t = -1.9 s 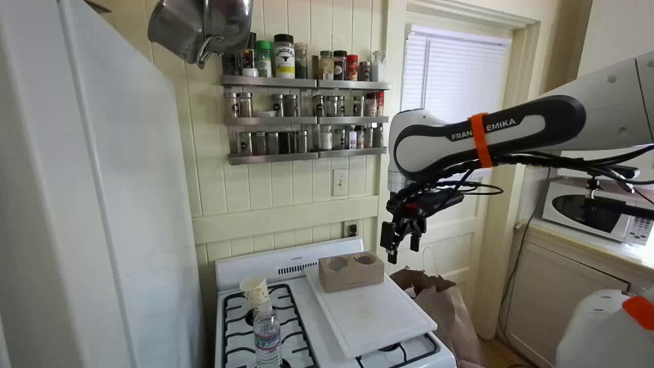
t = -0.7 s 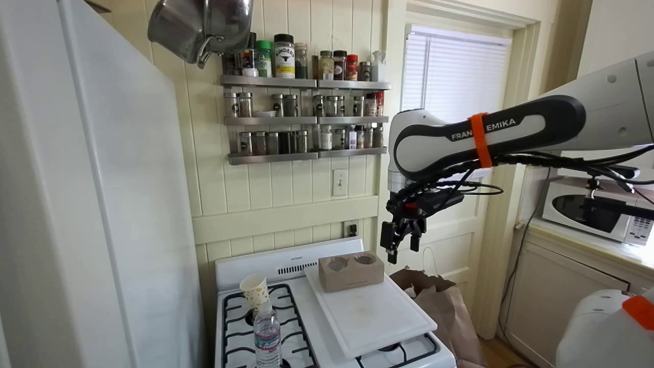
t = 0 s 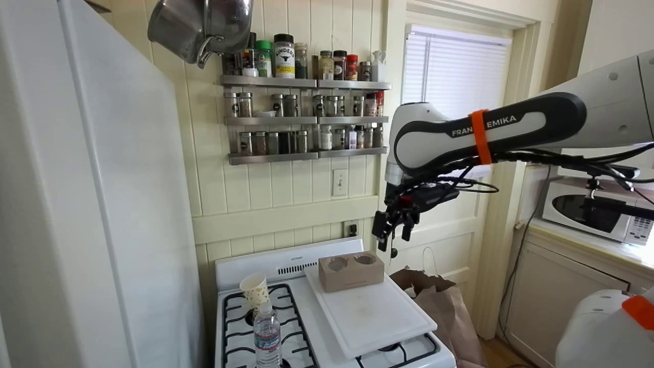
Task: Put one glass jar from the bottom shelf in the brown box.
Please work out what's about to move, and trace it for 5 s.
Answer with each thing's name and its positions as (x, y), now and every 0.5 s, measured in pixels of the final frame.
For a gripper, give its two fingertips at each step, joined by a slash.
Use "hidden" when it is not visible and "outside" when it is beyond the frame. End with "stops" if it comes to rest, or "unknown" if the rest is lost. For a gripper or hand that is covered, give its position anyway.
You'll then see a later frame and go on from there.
gripper: (405, 240)/(384, 250) (382, 174)/(359, 178) (362, 143)/(339, 147) (358, 137)/(334, 137) (350, 128)/(328, 123) (356, 126)/(334, 124) (358, 120)/(336, 119) (345, 114)/(322, 115) (336, 131)/(313, 132) (340, 142)/(317, 143) (341, 138)/(318, 139)

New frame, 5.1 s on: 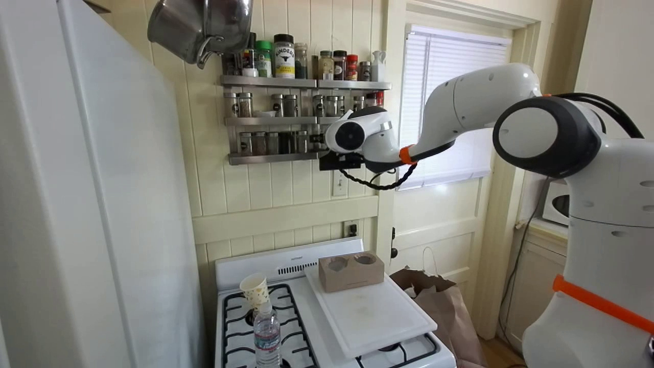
gripper: (339, 138)/(316, 139) (336, 138)/(314, 139) (334, 140)/(315, 141) (325, 142)/(316, 143) (325, 142)/(316, 143) (331, 139)/(323, 141) stops

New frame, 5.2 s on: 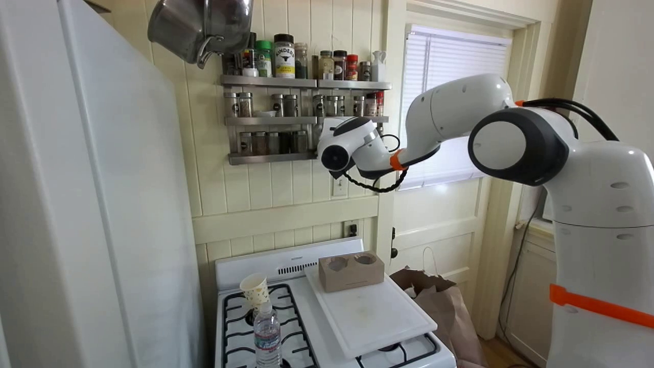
gripper: (330, 135)/(323, 141) (336, 134)/(330, 141) (340, 135)/(335, 142) (341, 140)/(336, 147) (347, 144)/(341, 151) (343, 165)/(335, 171) (334, 202)/(324, 206) (330, 229)/(319, 231) (331, 241)/(321, 244) (334, 242)/(325, 243) (338, 250)/(329, 252)

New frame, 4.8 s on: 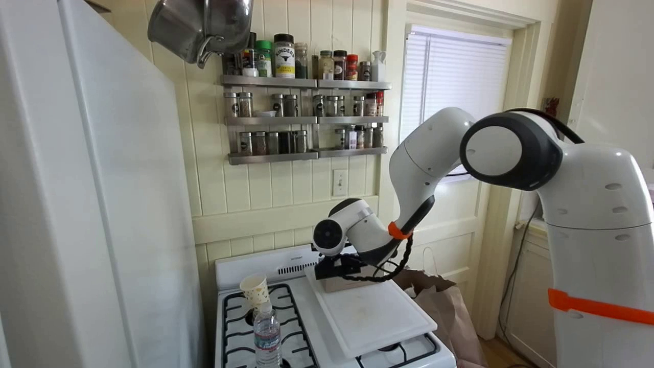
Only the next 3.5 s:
gripper: (336, 246)/(327, 247) (338, 254)/(329, 256) (339, 255)/(329, 257) (339, 255)/(329, 258) (345, 254)/(327, 258) (359, 250)/(335, 254) (356, 239)/(331, 246) (354, 235)/(331, 247)

